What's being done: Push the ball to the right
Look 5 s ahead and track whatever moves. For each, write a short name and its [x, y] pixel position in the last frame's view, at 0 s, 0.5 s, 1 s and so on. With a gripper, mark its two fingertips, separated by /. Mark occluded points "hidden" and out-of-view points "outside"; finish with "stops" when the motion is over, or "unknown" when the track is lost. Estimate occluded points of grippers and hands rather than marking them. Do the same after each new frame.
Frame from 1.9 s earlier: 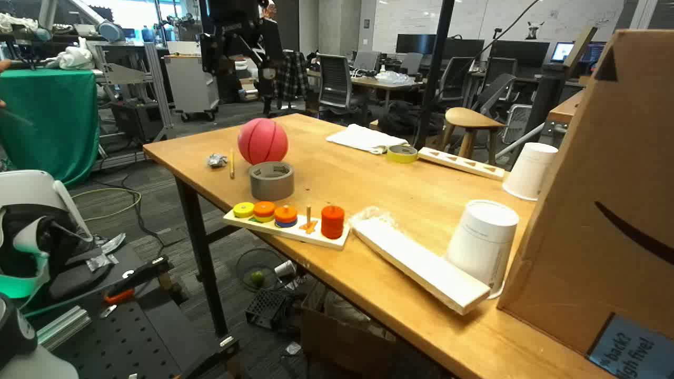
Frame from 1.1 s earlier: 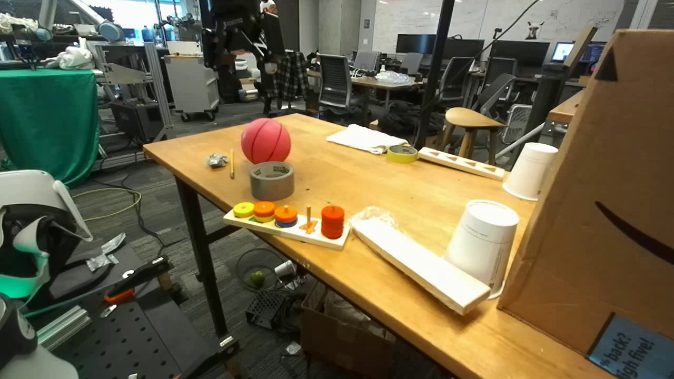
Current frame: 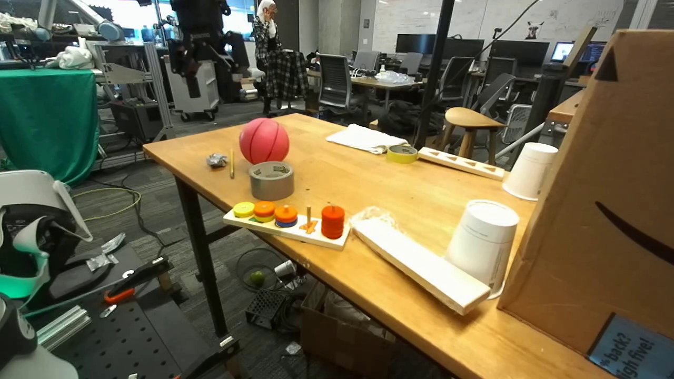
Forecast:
pink toy basketball: [264, 142] [264, 142] [269, 145] [274, 147] [297, 151] [317, 154] [305, 151] [284, 144] [254, 140] [247, 141] [270, 144]
gripper: [236, 96]/[198, 98] [195, 100]/[157, 97] [201, 120]/[165, 115] [229, 137]/[196, 130] [288, 129]/[257, 122] [312, 105]/[278, 109] [251, 126]/[217, 127] [213, 123]/[175, 121] [203, 117]/[165, 114] [196, 119]/[158, 115] [196, 126]/[160, 121]

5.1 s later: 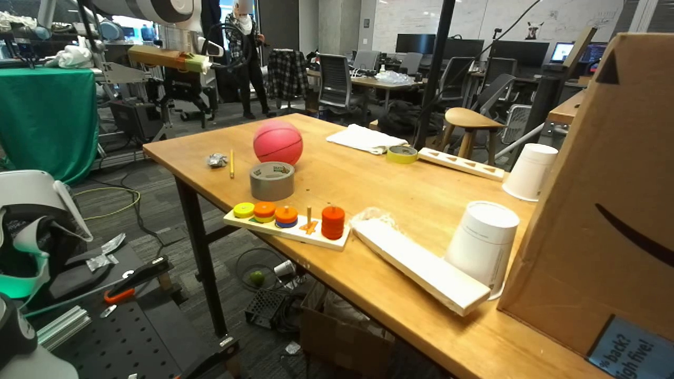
pink toy basketball: [278, 145] [267, 143] [266, 144] [282, 148] [298, 149] [291, 148] [282, 146] [260, 141] [252, 138] [268, 141] [278, 144]
gripper: [204, 126]/[168, 122] [227, 123]/[197, 117] [230, 130]/[202, 122] [285, 123]/[253, 125] [289, 112]/[258, 130] [242, 119]/[211, 132] [229, 123]/[197, 128] [228, 129]/[198, 126] [204, 120]/[171, 111] [209, 119]/[176, 112] [239, 136]/[208, 127]

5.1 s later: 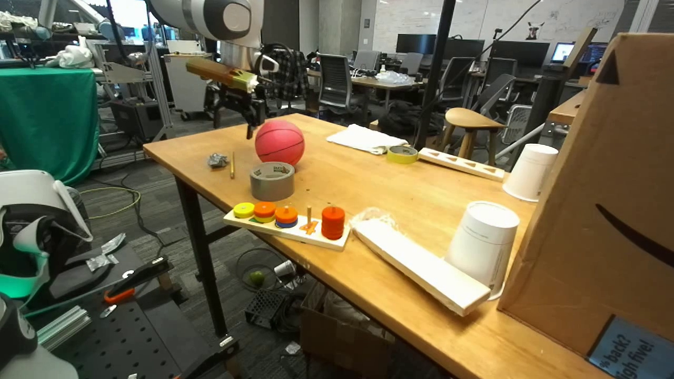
pink toy basketball: [279, 144] [317, 159] [355, 174] [391, 184] [413, 174] [412, 179] [411, 186] [411, 189] [401, 191] [402, 190] [406, 193]
gripper: [249, 138]/[219, 128] [335, 112]/[300, 109] [311, 93]/[274, 100] [290, 113]/[253, 118] [291, 114]/[256, 118] [310, 108]/[276, 112] [336, 136]/[301, 137] [358, 146]/[319, 149] [369, 159]/[328, 163] [380, 178]/[337, 180] [387, 182]/[344, 187]

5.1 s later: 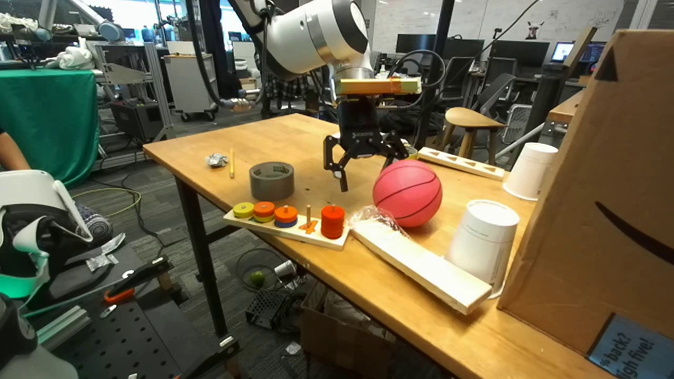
pink toy basketball: [408, 194] [416, 194] [425, 195] [442, 199] [445, 198] [438, 193] [430, 188] [366, 177] [339, 175] [364, 178] [388, 180]
gripper: [390, 186]/[347, 192] [399, 188]/[358, 198] [411, 175]/[373, 191] [436, 168]/[399, 195] [465, 171]/[426, 206] [495, 129]/[456, 174] [480, 87]/[444, 134] [377, 117]/[350, 137] [317, 125]/[289, 130] [285, 132]/[252, 125] [298, 165]/[259, 151]

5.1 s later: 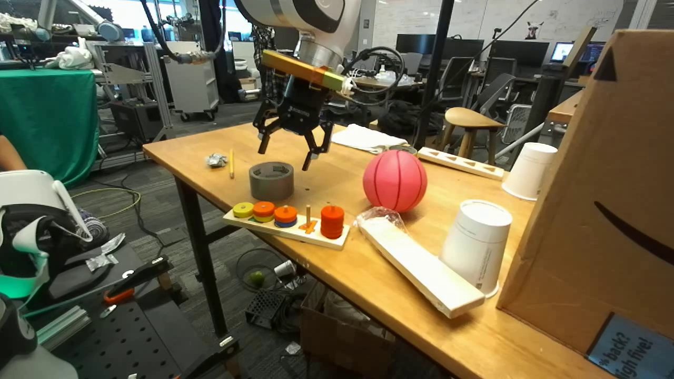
pink toy basketball: [395, 181] [409, 193] [417, 196] [416, 196] [416, 197] stops
gripper: [304, 171]/[264, 156] [309, 180]/[267, 164] [327, 190]/[283, 174] [345, 193]/[300, 178] [374, 188]/[328, 175] [393, 152]/[345, 148] [376, 148]/[331, 154] [348, 150]/[313, 157] [348, 170]/[326, 174] [359, 191]/[338, 191] [383, 209]/[357, 205]

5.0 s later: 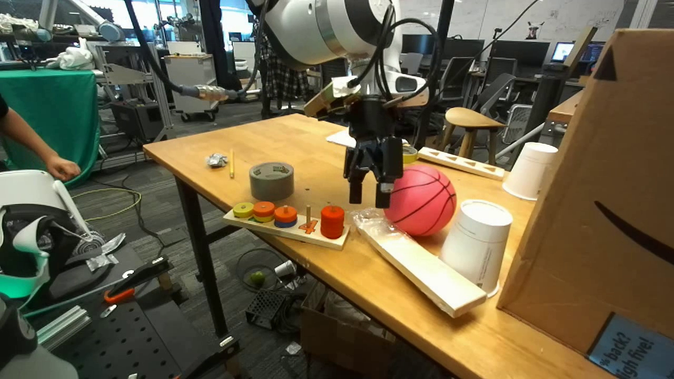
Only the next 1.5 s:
pink toy basketball: [419, 200] [407, 187] [395, 175] [383, 163]
gripper: [383, 209]/[357, 205] [469, 158]/[436, 160] [449, 100]/[423, 105] [442, 108]/[418, 111]

